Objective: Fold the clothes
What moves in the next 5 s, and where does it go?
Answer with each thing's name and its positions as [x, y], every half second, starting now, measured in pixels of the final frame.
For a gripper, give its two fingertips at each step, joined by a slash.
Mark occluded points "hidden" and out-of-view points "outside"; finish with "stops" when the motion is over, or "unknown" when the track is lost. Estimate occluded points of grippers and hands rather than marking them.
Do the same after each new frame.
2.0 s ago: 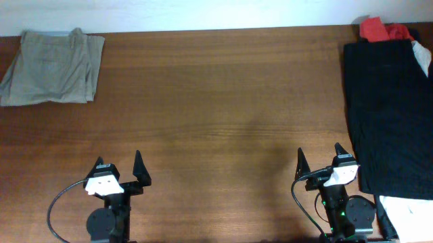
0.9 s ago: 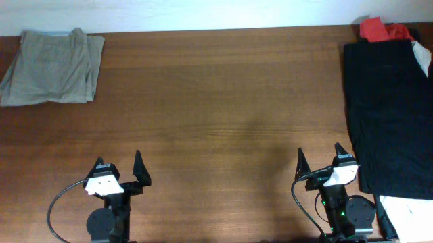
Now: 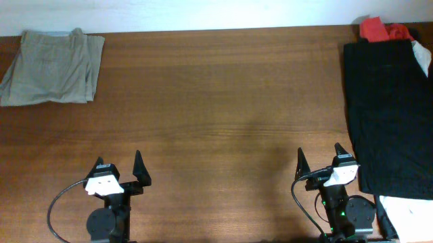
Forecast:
black shorts: [392, 118] [392, 118] [392, 118] [392, 118] [392, 118] [392, 118] [392, 117] [389, 116] [380, 114] [370, 111] [253, 120]
robot's right gripper: [300, 149]/[335, 144] [276, 170]/[297, 146] [327, 80]/[368, 82] [335, 72]/[365, 64] [352, 74]/[362, 73] [372, 54]/[376, 54] [352, 52]/[368, 53] [343, 73]/[355, 72] [355, 71]/[355, 71] [315, 28]/[315, 28] [146, 99]/[156, 94]

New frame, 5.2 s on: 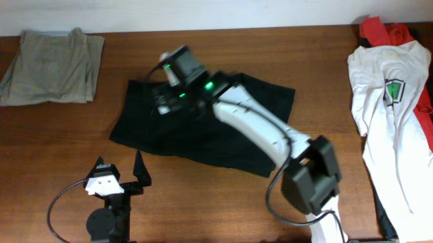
black shorts: [206, 123] [206, 123] [206, 123] [207, 117] [224, 110] [229, 109] [229, 109] [229, 109] [229, 109] [229, 109] [202, 108]
robot's left gripper: [103, 158]/[137, 151] [103, 158]/[138, 151] [103, 158]/[137, 151] [103, 158]/[137, 151] [103, 158]/[137, 151] [103, 158]/[137, 151] [109, 153]/[143, 150] [113, 107]/[151, 113] [140, 96]/[166, 93] [144, 120]/[163, 109] [162, 123]/[163, 123]
robot's right gripper: [162, 96]/[190, 84] [277, 115]/[308, 120] [263, 138]/[284, 145] [271, 137]/[271, 137] [286, 105]/[312, 112] [305, 100]/[338, 115] [304, 84]/[334, 100] stops

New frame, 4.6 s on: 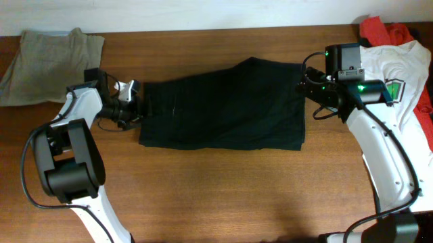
black shorts: [229, 109] [196, 108] [162, 107] [187, 106] [208, 104] [188, 103] [150, 101] [172, 98] [187, 96] stops
robot's left gripper: [147, 121]/[165, 111] [162, 123]/[162, 123] [93, 104]/[93, 104] [161, 81]/[161, 81] [200, 89]/[200, 89] [121, 92]/[121, 92] [99, 82]/[99, 82] [161, 73]/[161, 73] [189, 97]/[190, 97] [181, 83]/[196, 85] [126, 85]/[156, 85]

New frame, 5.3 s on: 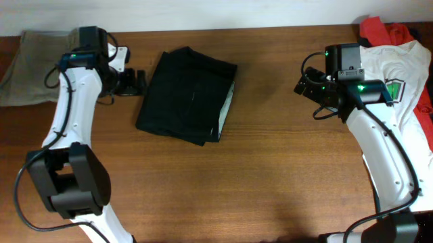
black shorts: [187, 96] [187, 96] [168, 88] [148, 80] [113, 61] [81, 49] [74, 52] [65, 60] stops
robot's left gripper: [116, 89]/[146, 87] [137, 94]/[160, 90] [154, 95]/[168, 94] [138, 84]/[138, 84] [91, 49]/[91, 49] [55, 36]/[55, 36] [27, 49]/[42, 45] [25, 57]/[57, 48] [48, 51]/[76, 42] stops

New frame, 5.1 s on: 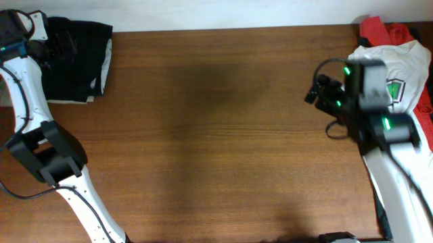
robot's left gripper: [47, 51]/[75, 42] [47, 52]/[75, 43] [47, 52]/[75, 43] [47, 52]/[75, 43] [47, 52]/[75, 43] [47, 52]/[75, 43] [14, 33]/[59, 26] [115, 133]/[152, 137] [103, 143]/[142, 143] [109, 155]/[145, 153] [109, 155]/[145, 153]
robot's right gripper: [314, 86]/[348, 102] [324, 136]/[358, 144] [315, 142]/[346, 149] stops

